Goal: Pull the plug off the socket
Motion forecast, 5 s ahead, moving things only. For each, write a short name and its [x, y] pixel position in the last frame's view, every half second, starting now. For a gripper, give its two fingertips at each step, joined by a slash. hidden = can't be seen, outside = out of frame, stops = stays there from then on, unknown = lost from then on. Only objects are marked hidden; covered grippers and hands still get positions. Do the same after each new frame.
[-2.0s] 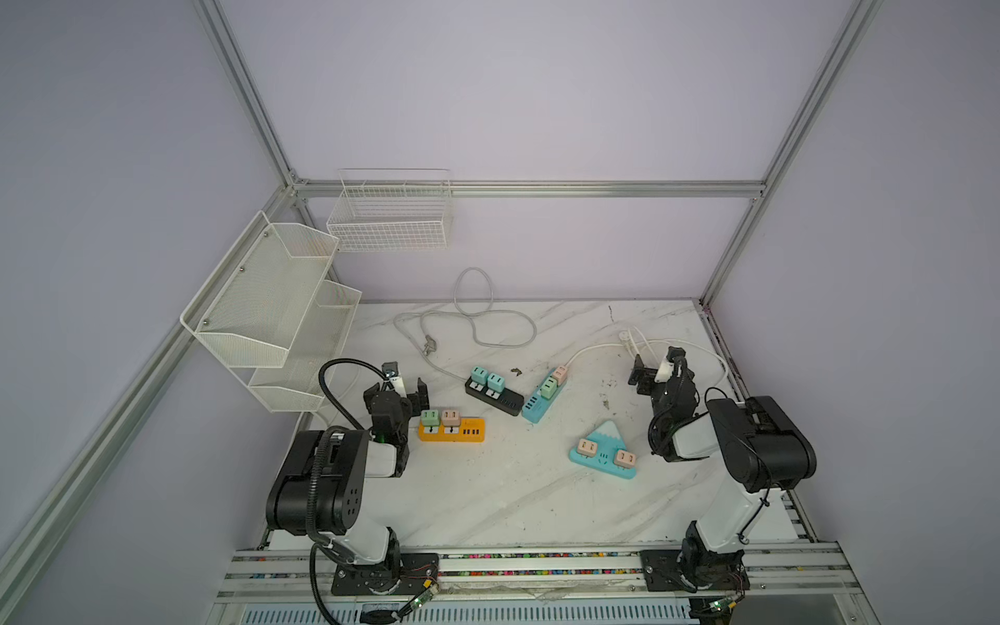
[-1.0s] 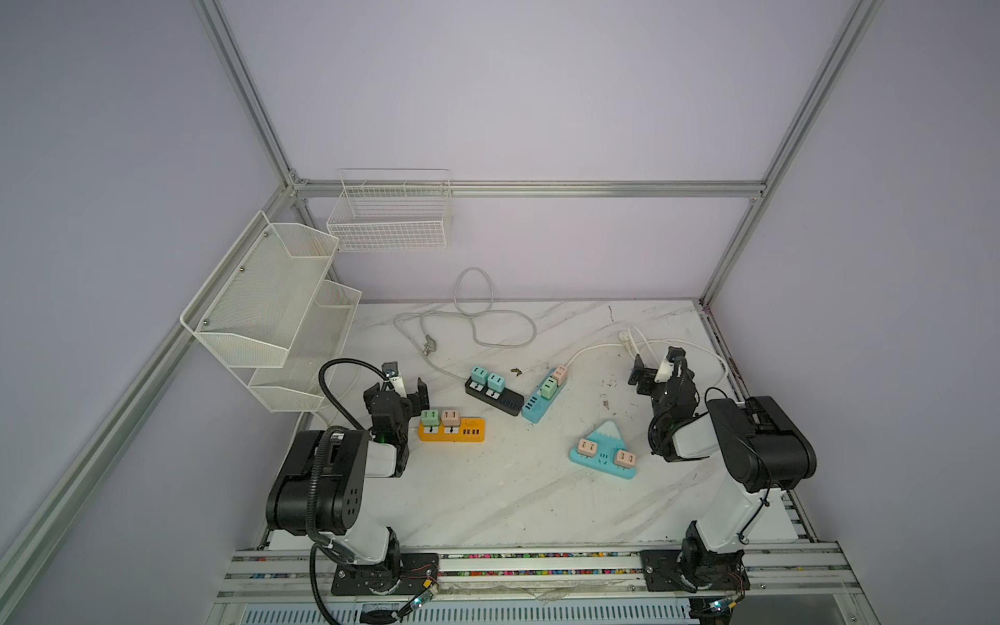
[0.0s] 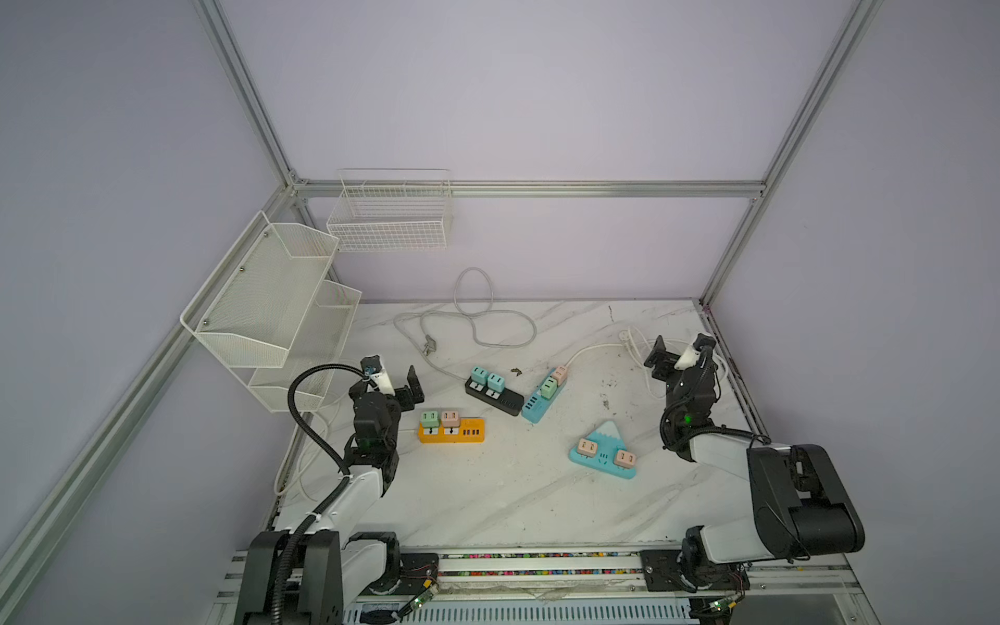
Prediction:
robot's left gripper: [371, 375]/[412, 368] [379, 386]/[413, 369] [405, 386]/[434, 370] [473, 396]/[503, 392] [509, 402]/[531, 403] [519, 404]/[540, 412] [524, 401]/[546, 411] [524, 401]/[548, 411] [528, 406]/[554, 415] [532, 405]/[560, 414] [527, 415]/[554, 421]
robot's right gripper: [658, 337]/[697, 348] [650, 328]/[683, 343] [631, 332]/[660, 347] [600, 347]/[628, 361] [575, 365]/[602, 377] [574, 365]/[602, 377] [576, 364]/[604, 375] stops

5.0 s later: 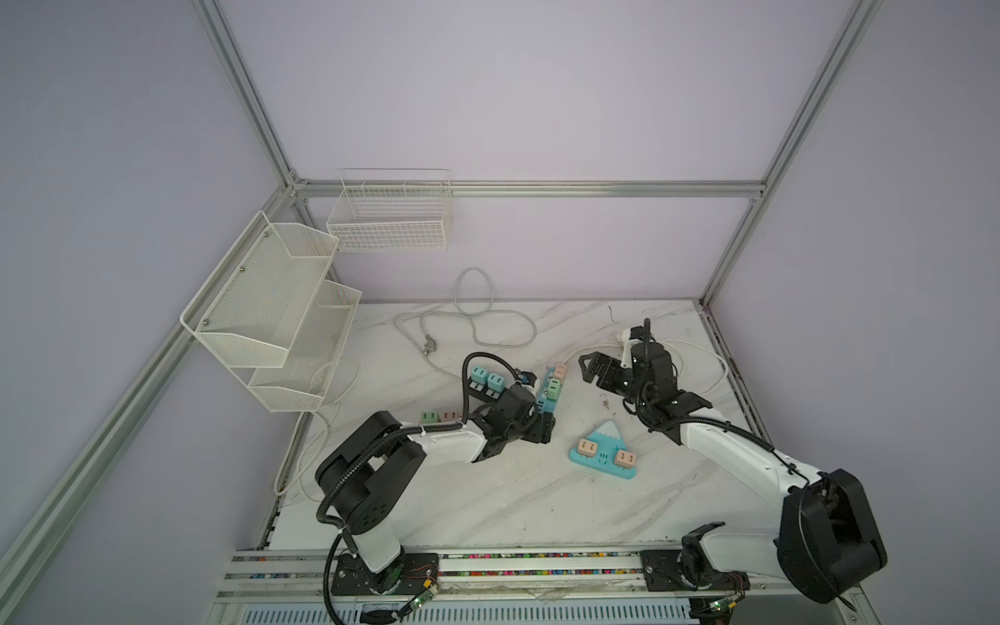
blue rectangular power strip: [548, 398] [552, 398] [573, 400] stops
green plug: [553, 387] [555, 387] [578, 391] stops
robot's left gripper: [527, 415]/[554, 421] [534, 417]/[561, 424] [567, 416]/[593, 426] [569, 397]/[596, 406] [547, 390]/[570, 392] [542, 409]/[558, 406] [550, 406]/[565, 403] [557, 402]/[571, 399] stops
robot's right gripper: [580, 359]/[609, 371] [582, 358]/[612, 370] [592, 346]/[621, 359] [597, 347]/[628, 359] [582, 366]/[614, 372] [575, 379]/[602, 381] [572, 384]/[595, 384] [569, 387]/[589, 387] stops

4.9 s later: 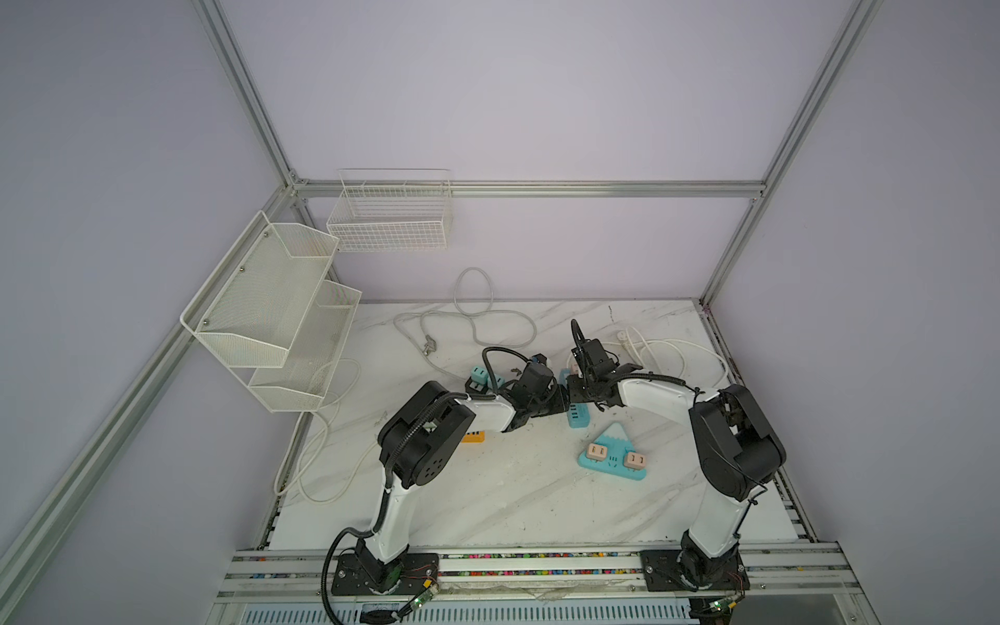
green plug: [580, 391] [577, 386] [577, 386] [577, 386] [577, 381] [591, 373] [609, 380] [610, 387] stops
robot's left gripper: [562, 400]/[573, 397] [561, 398]/[570, 396] [560, 399]/[569, 396] [559, 398]/[567, 396] [559, 397]/[568, 395] [558, 396]/[569, 394] [556, 379]/[570, 377] [548, 392]/[563, 390] stops
robot's right gripper: [572, 390]/[583, 389] [570, 387]/[580, 387] [570, 387]/[580, 387] [570, 386]/[580, 385] [570, 379]/[580, 378] [589, 366]/[600, 367] [603, 372]/[612, 376] [600, 382]/[608, 387] stops

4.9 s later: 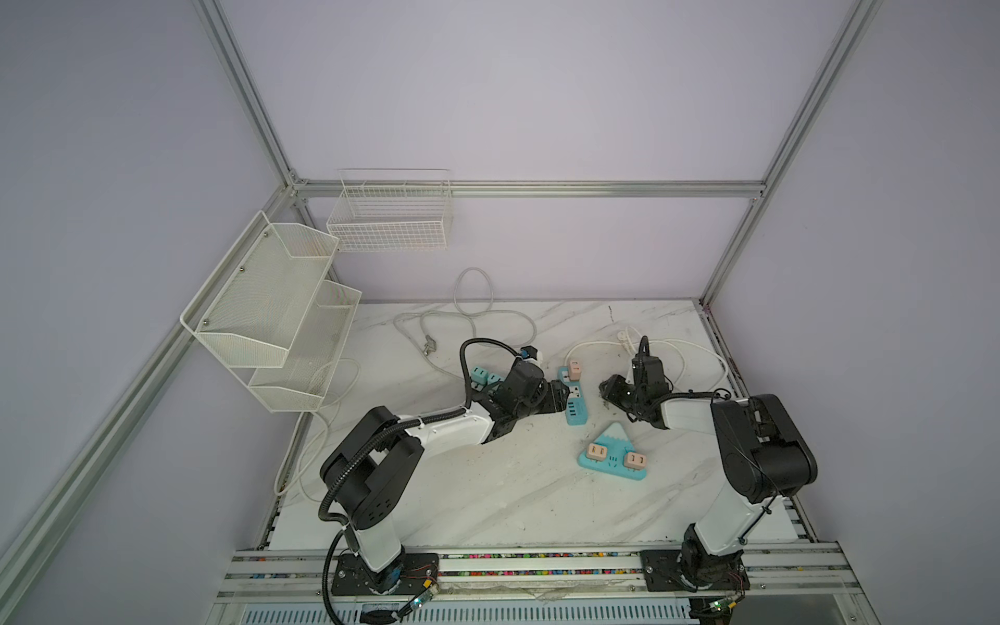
robot's right gripper: [601, 386]/[612, 393] [602, 382]/[621, 393] [600, 365]/[622, 375] [569, 359]/[594, 363] [560, 366]/[582, 366] stops

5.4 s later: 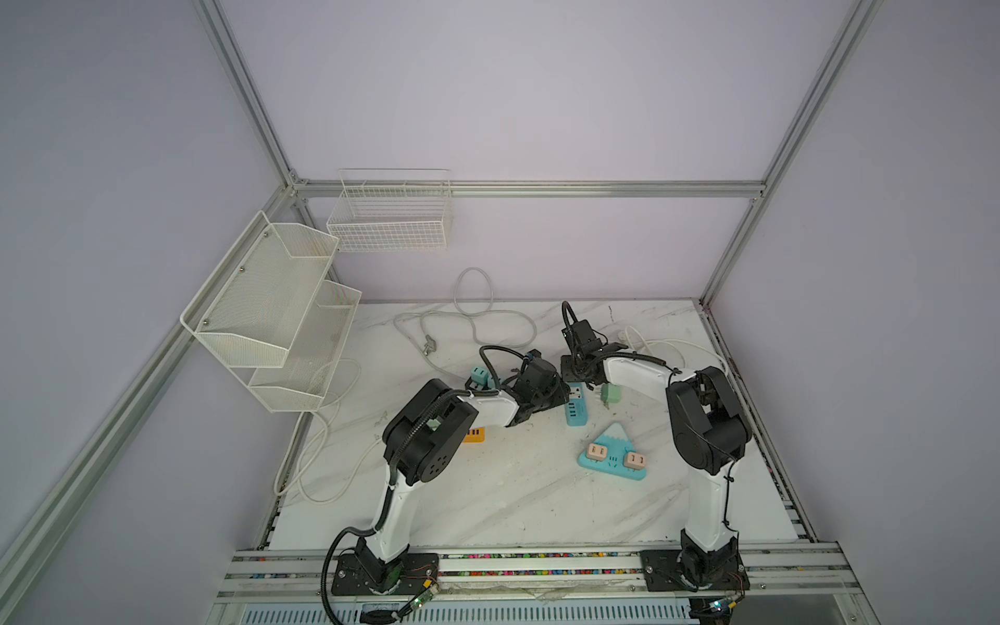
pink plug: hidden hidden hidden hidden [612, 358] [608, 379] [604, 393] [601, 398] stops
robot's left gripper: [559, 394]/[571, 390] [560, 396]/[572, 392] [561, 398]/[572, 394] [561, 397]/[571, 394] [559, 394]/[573, 391] [553, 381]/[575, 377] [544, 391]/[573, 387] [540, 390]/[574, 385] [536, 390]/[570, 385] [533, 385]/[568, 380] [512, 380]/[547, 374]
robot's right gripper: [567, 370]/[577, 370] [566, 371]/[577, 370] [568, 370]/[578, 370] [565, 367]/[576, 367] [590, 346]/[601, 348] [601, 374]/[609, 378] [594, 392]/[602, 396] [591, 395]/[599, 399] [590, 393]/[600, 398] [590, 383]/[609, 392] [588, 360]/[613, 367]

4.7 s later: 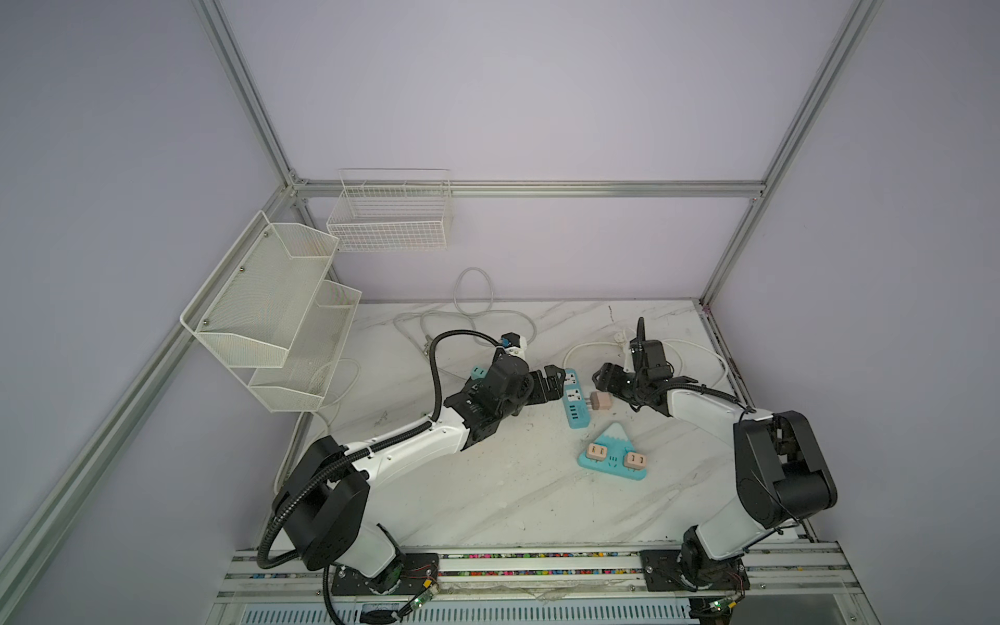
black power strip with teal plugs: [494, 394] [494, 394] [494, 394] [494, 394] [494, 394] [494, 394] [496, 395] [514, 403] [525, 410] stops
robot's left gripper: [529, 378]/[564, 373] [497, 383]/[533, 378] [455, 401]/[494, 393] [444, 413]/[483, 403] [446, 418]/[483, 407] [448, 419]/[485, 408] [448, 418]/[485, 407] [453, 418]/[490, 407] [465, 419]/[501, 411] [468, 419]/[504, 411] [476, 419]/[510, 411]
robot's right gripper: [593, 377]/[615, 387] [565, 360]/[591, 363] [508, 383]/[533, 377] [492, 390]/[515, 378] [491, 402]/[512, 387] [493, 408]/[512, 394] [495, 408]/[510, 398] [511, 415]/[528, 408] [526, 426]/[544, 421] [521, 430]/[548, 422] [520, 412]/[548, 405]

